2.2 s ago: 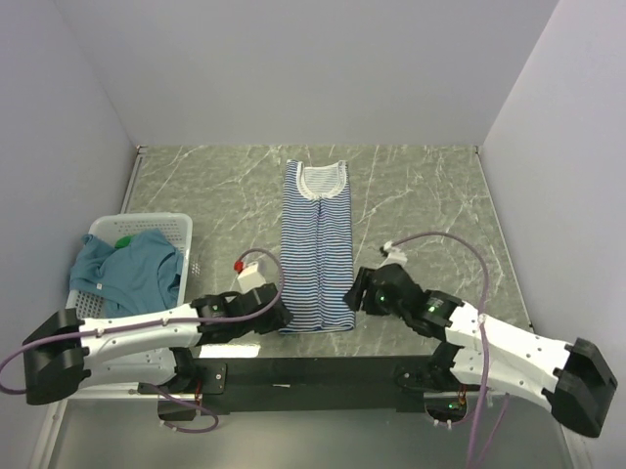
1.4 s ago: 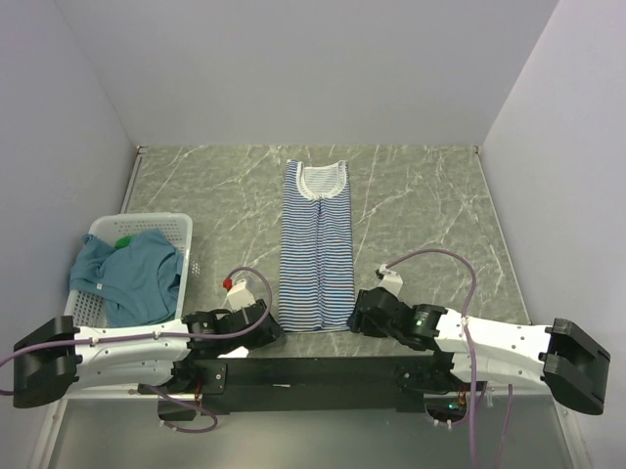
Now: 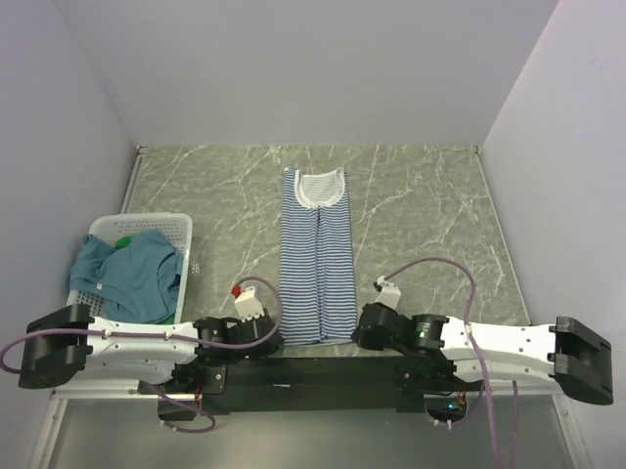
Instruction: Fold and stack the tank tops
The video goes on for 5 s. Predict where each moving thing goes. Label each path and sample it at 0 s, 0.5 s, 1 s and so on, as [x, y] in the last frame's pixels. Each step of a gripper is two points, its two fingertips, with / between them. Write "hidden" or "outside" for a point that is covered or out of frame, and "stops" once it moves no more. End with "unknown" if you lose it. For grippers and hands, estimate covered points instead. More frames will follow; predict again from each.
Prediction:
blue and white striped tank top: [317, 258] [316, 253] [315, 247] [315, 236] [315, 234] [315, 234] [315, 236] [315, 236] [315, 236] [315, 247] [313, 277]
robot's left gripper: [282, 340]/[282, 340] [285, 341]/[285, 341] [278, 279]/[278, 279] [280, 224]/[280, 223] [271, 212]/[280, 207] [284, 275]/[284, 275] [282, 283]/[282, 283] [270, 288]/[281, 282] [276, 285]/[284, 279] [282, 284]/[282, 284] [279, 326]/[279, 326]
robot's right gripper: [353, 337]/[353, 337] [347, 337]/[347, 337] [349, 287]/[349, 287] [345, 227]/[348, 227] [341, 217]/[357, 220] [344, 274]/[352, 275] [349, 283]/[353, 284] [347, 282]/[359, 285] [343, 280]/[352, 283] [348, 284]/[348, 284] [348, 324]/[348, 324]

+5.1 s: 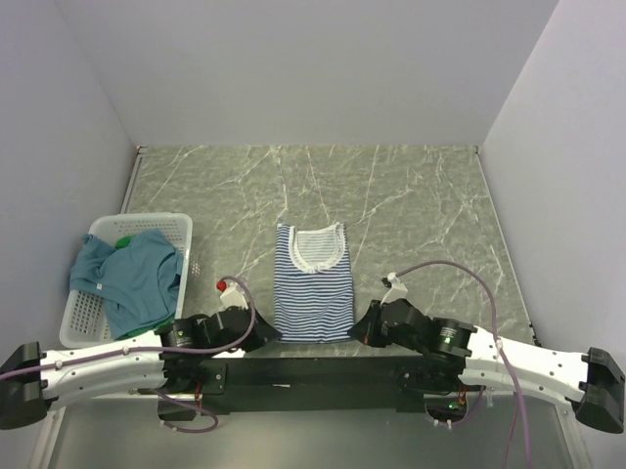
blue and white striped tank top: [313, 285] [313, 278] [313, 267] [310, 253] [304, 238] [298, 229] [298, 229] [298, 230] [298, 229] [300, 230] [306, 232]
robot's left gripper: [279, 334]/[279, 334] [280, 314]/[280, 314] [274, 269]/[274, 269] [274, 224]/[274, 224] [278, 196]/[278, 196] [281, 194]/[283, 192] [283, 194]/[284, 194] [283, 197]/[284, 197] [283, 196]/[283, 196] [285, 190]/[285, 190] [294, 193]/[294, 193]
robot's right gripper: [349, 332]/[349, 332] [351, 309]/[351, 309] [352, 274]/[352, 274] [346, 232]/[346, 232] [349, 214]/[352, 215] [331, 205]/[343, 208] [330, 210]/[344, 212] [332, 215]/[335, 216] [331, 206]/[331, 206] [337, 219]/[337, 219] [349, 221]/[349, 221]

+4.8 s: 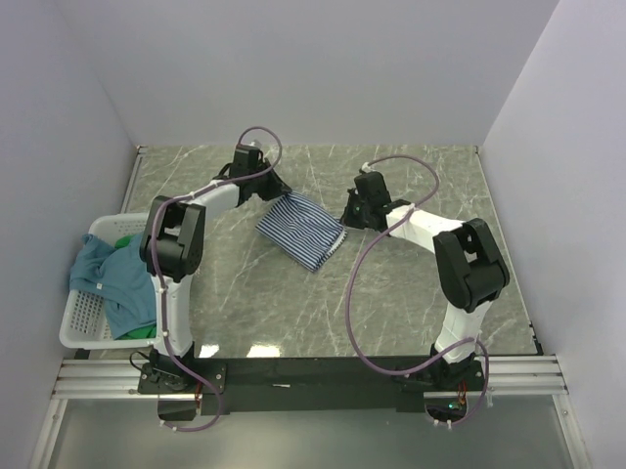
blue and white striped tank top: [301, 231] [313, 233] [315, 234] [316, 234] [317, 234] [317, 234] [316, 234] [322, 239] [325, 239] [353, 211] [395, 180]
robot's left gripper: [289, 190]/[289, 190] [287, 189]/[295, 183] [279, 183]/[279, 183] [290, 219]/[290, 219] [288, 227]/[288, 227] [288, 227]/[289, 226] [287, 227]/[289, 226] [293, 237]/[294, 236] [293, 243]/[296, 240] [284, 203]/[291, 198] [261, 243]/[271, 240]
robot's right gripper: [343, 221]/[343, 221] [355, 231]/[355, 231] [358, 220]/[366, 223] [311, 204]/[317, 205] [319, 204]/[324, 207] [333, 197]/[343, 203] [351, 255]/[368, 266] [338, 257]/[353, 268] [345, 256]/[349, 258] [375, 207]/[375, 207] [418, 180]/[418, 180]

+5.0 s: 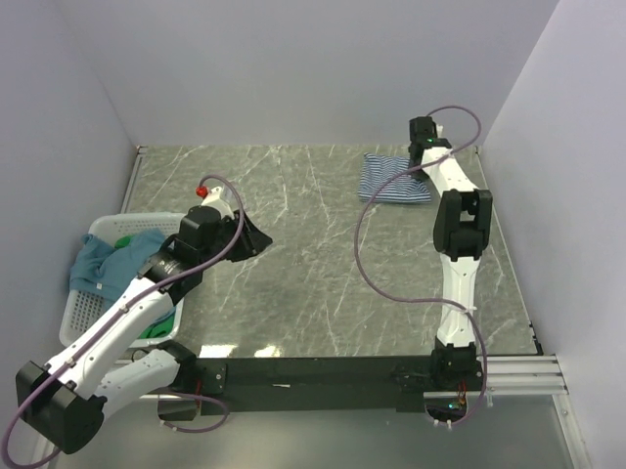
blue and white striped tank top: [395, 180] [423, 171] [440, 172] stops
teal blue tank top: [131, 277] [131, 277] [131, 277] [131, 277] [131, 277] [131, 277] [131, 276] [132, 276] [132, 276] [132, 273] [144, 247]
robot's left gripper: [261, 243]/[271, 240] [257, 249]/[268, 247] [258, 250]/[269, 248] [246, 244]/[257, 240] [158, 235]/[172, 210] [146, 267]/[154, 247] [146, 252]/[146, 252] [127, 249]/[133, 235] [135, 260]/[144, 240] [139, 248]/[139, 248] [112, 176]/[112, 176]
robot's right gripper: [422, 180]/[422, 180] [449, 165]/[449, 165] [464, 166]/[475, 166] [443, 148]/[465, 153] [326, 200]/[352, 200] [324, 261]/[348, 257] [328, 264]/[351, 261] [328, 264]/[351, 261] [327, 266]/[350, 263] [330, 266]/[352, 263] [334, 256]/[357, 254]

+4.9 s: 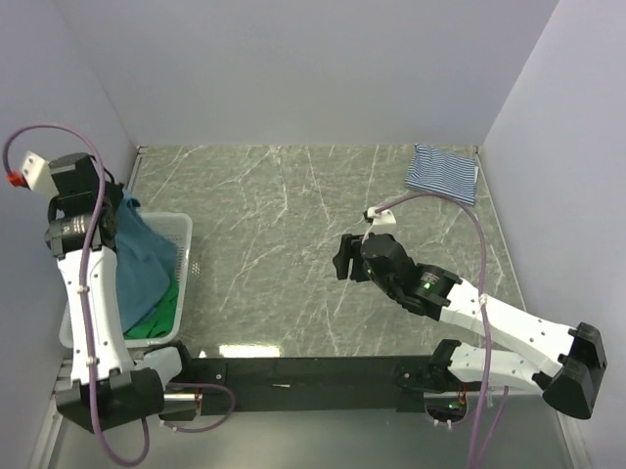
teal blue tank top: [133, 260] [215, 157] [304, 256] [317, 271] [317, 271] [317, 271] [317, 267] [317, 258] [308, 219] [331, 218] [322, 142]
robot's left gripper: [111, 189]/[111, 189] [190, 106]/[190, 106] [250, 161]/[263, 154] [266, 242]/[275, 239] [309, 319]/[318, 318] [320, 334]/[337, 337] [326, 333]/[334, 334] [289, 294]/[289, 294] [238, 193]/[238, 193] [238, 154]/[238, 154] [265, 62]/[265, 62]
robot's right gripper: [334, 259]/[357, 256] [348, 240]/[372, 239] [355, 238]/[383, 239] [351, 288]/[376, 287] [353, 225]/[371, 228] [349, 234]/[363, 235] [354, 233]/[354, 233] [375, 224]/[375, 224] [415, 160]/[415, 160] [441, 130]/[441, 130] [403, 85]/[403, 85]

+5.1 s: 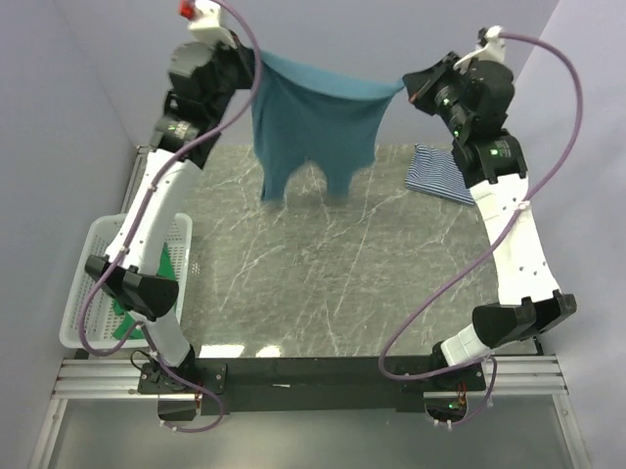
teal blue tank top: [318, 122] [330, 164] [338, 217] [339, 229] [339, 229] [339, 229] [341, 230] [342, 235] [343, 240] [331, 245] [313, 250]
robot's left gripper: [257, 52]/[257, 52] [263, 171]/[264, 171] [268, 264]/[285, 258] [251, 202]/[260, 196] [275, 200]/[284, 196] [271, 206]/[279, 203] [268, 209]/[275, 207] [258, 224]/[266, 218] [270, 230]/[276, 226] [264, 224]/[264, 224] [234, 216]/[234, 216]
robot's right gripper: [407, 76]/[407, 76] [409, 192]/[409, 192] [398, 265]/[418, 277] [345, 272]/[359, 275] [266, 289]/[277, 286] [268, 291]/[279, 288] [280, 293]/[280, 293] [298, 314]/[298, 314] [296, 315]/[296, 315] [279, 326]/[279, 326] [254, 325]/[254, 325]

